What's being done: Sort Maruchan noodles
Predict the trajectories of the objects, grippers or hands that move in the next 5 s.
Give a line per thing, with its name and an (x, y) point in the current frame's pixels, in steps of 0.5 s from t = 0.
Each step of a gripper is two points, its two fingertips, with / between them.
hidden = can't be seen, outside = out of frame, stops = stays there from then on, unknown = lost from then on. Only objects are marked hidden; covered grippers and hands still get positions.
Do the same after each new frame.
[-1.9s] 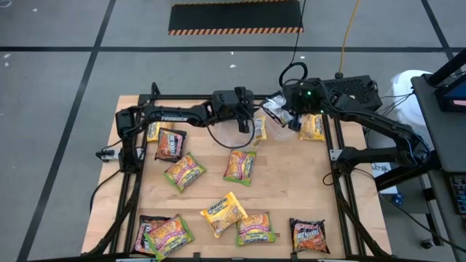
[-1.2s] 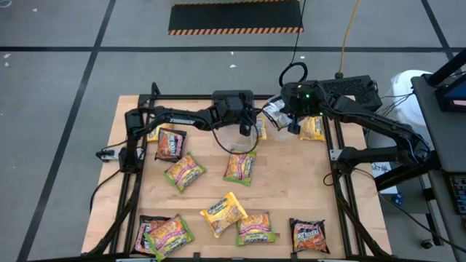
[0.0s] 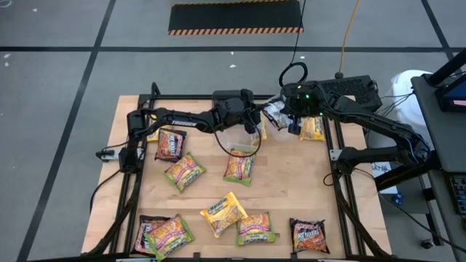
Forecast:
black and silver noodle packet: (277, 114) (277, 115) (276, 116) (269, 119) (263, 117) (264, 117) (268, 120) (272, 123) (277, 128) stops
robot's left gripper: (264, 106)/(264, 106) (263, 105)/(263, 105) (262, 106)/(262, 106) (262, 107)/(262, 107) (265, 102)/(265, 102) (269, 102)/(269, 102) (270, 103)/(270, 103) (275, 116)/(275, 116) (279, 117)/(279, 117) stops
robot's right gripper: (280, 112)/(280, 112) (280, 112)/(280, 112) (280, 111)/(280, 111) (281, 108)/(282, 104) (280, 107)/(281, 102) (283, 102)/(285, 98) (287, 100)/(290, 96) (290, 116)/(290, 111) (292, 120)/(292, 115) (291, 120)/(291, 117) (290, 113)/(291, 111)

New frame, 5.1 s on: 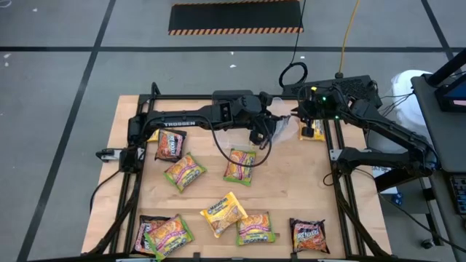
black and silver noodle packet: (277, 129) (277, 129) (277, 128) (277, 128) (277, 128) (276, 128) (275, 127) (277, 124) (280, 121) (283, 119) (283, 116)
robot's left gripper: (279, 118)/(279, 118) (279, 118)/(279, 118) (278, 117)/(278, 117) (278, 117)/(278, 117) (278, 117)/(278, 117) (279, 117)/(279, 117) (279, 117)/(279, 117) (278, 114)/(278, 114) (280, 113)/(280, 114) (281, 109)/(281, 109) (282, 105)/(282, 105)

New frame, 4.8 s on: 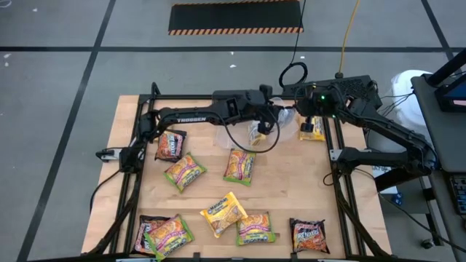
black and silver noodle packet: (283, 118) (283, 113) (285, 116) (287, 119) (285, 117) (273, 114) (274, 120) (273, 128) (274, 126) (281, 131) (282, 135)
clear plastic container: (281, 122) (281, 122) (281, 122) (281, 122) (281, 122) (279, 123) (279, 125) (279, 128) stops
robot's left gripper: (282, 107)/(282, 107) (283, 101)/(283, 101) (282, 110)/(282, 110) (277, 111)/(277, 111) (277, 111)/(277, 111) (274, 107)/(274, 107) (278, 113)/(278, 113) (280, 117)/(280, 117) (285, 115)/(285, 115) (284, 125)/(284, 125) (280, 130)/(280, 130)

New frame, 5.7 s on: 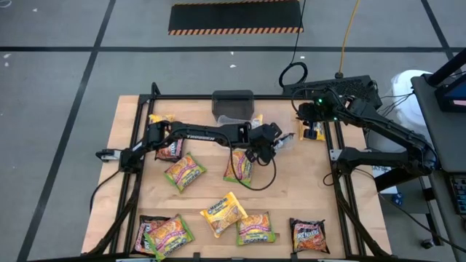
robot's left gripper: (274, 144)/(274, 144) (275, 140)/(274, 141) (276, 146)/(274, 147) (275, 139)/(274, 140) (277, 137)/(276, 139) (267, 112)/(266, 115) (235, 104)/(235, 107) (211, 124)/(212, 127) (203, 137)/(204, 140) (191, 135)/(192, 138) (189, 140)/(190, 143)
robot's right gripper: (296, 118)/(296, 114) (295, 116)/(295, 113) (295, 116)/(295, 112) (295, 116)/(295, 112) (294, 116)/(295, 112) (296, 114)/(297, 110) (302, 128)/(302, 124) (303, 143)/(302, 140) (293, 154)/(292, 150) (282, 164)/(281, 160) (271, 176)/(269, 173)

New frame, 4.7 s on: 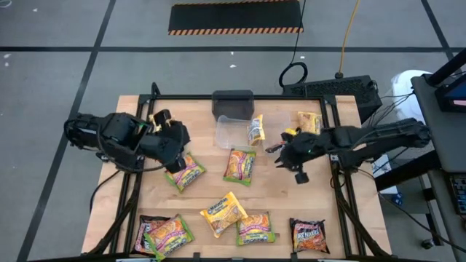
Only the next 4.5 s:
robot's left gripper: (189, 137)/(190, 140) (188, 141)/(188, 144) (188, 141)/(189, 144) (188, 142)/(189, 144) (188, 142)/(189, 145) (188, 142)/(189, 145) (188, 142)/(189, 145) (188, 142)/(189, 145) (188, 144)/(189, 147) (187, 147)/(188, 149)
robot's right gripper: (276, 168)/(275, 164) (273, 185)/(271, 181) (278, 202)/(275, 199) (277, 216)/(275, 213) (279, 226)/(277, 223) (277, 228)/(274, 226) (276, 232)/(273, 230) stops

